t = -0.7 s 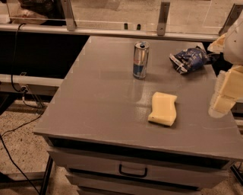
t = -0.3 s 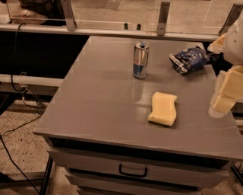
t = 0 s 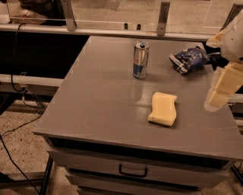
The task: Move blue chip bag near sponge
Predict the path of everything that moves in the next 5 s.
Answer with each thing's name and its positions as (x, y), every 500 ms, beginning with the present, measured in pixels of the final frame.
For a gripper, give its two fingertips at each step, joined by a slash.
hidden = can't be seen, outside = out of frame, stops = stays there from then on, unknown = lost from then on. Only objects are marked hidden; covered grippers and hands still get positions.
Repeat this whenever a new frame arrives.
blue chip bag: (193, 60) (193, 60) (193, 60) (193, 60) (194, 61) (196, 61) (199, 57) (207, 51) (215, 53) (219, 62) (212, 71)
robot gripper: (208, 109)/(207, 44) (193, 89)/(197, 30) (184, 77)/(192, 26) (178, 72)/(187, 29) (174, 72)/(182, 40) (176, 69)/(181, 51) (181, 62)/(184, 51) (188, 53)/(193, 44) (197, 54)/(203, 44) (202, 62)/(209, 51) (196, 72)/(204, 59)

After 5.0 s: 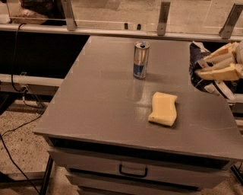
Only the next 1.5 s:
blue chip bag: (212, 71) (196, 91) (190, 99) (190, 101)
robot gripper: (196, 72)/(204, 59) (187, 80)/(188, 66) (191, 91)/(189, 59) (202, 104)/(198, 47)

